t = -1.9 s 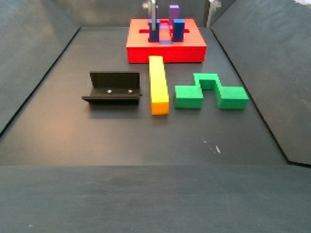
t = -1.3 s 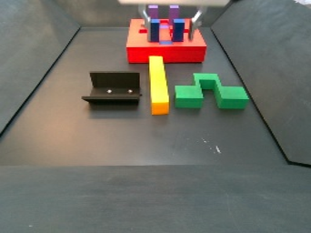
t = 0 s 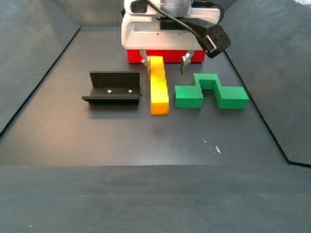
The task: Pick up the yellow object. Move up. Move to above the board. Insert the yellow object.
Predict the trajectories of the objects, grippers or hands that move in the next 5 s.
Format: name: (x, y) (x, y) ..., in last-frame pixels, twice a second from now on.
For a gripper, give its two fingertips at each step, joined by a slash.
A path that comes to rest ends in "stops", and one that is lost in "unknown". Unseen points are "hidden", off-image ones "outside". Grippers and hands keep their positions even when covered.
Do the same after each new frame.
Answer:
yellow bar: (158, 84) (159, 84) (160, 84) (162, 84) (166, 84) (169, 85) (168, 84) (167, 81) (166, 79) (168, 66) hidden
gripper: (148, 72)/(180, 72) (151, 76)/(181, 76) (150, 79)/(181, 80) (150, 82)/(181, 83) (151, 83)/(182, 83) (158, 83)/(177, 84) (158, 83)/(172, 83) (159, 80)/(173, 80) (158, 81)/(171, 81) (158, 65)/(173, 65) (159, 6)/(177, 7)

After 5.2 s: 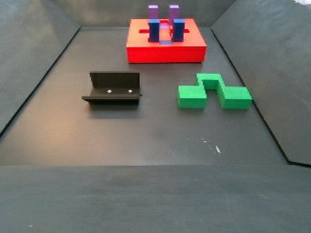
yellow bar: hidden hidden hidden hidden hidden (155, 1) (160, 6) (164, 9) (166, 9) stops
gripper: outside outside outside outside outside outside (150, 4)/(163, 5) (156, 9)/(168, 9) (157, 8)/(169, 8) stops

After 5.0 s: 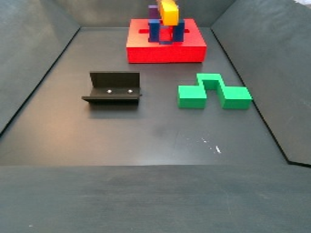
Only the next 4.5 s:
yellow bar: (168, 8) (166, 10) (165, 11) (165, 17) (165, 24) (165, 26) (165, 26) (165, 27) stops
gripper: (159, 8)/(171, 8) (157, 11)/(169, 11) (156, 12)/(168, 11) (157, 17)/(168, 17) (157, 23)/(168, 23) (157, 27)/(168, 27) (157, 27)/(168, 27) (157, 28)/(168, 28) stops

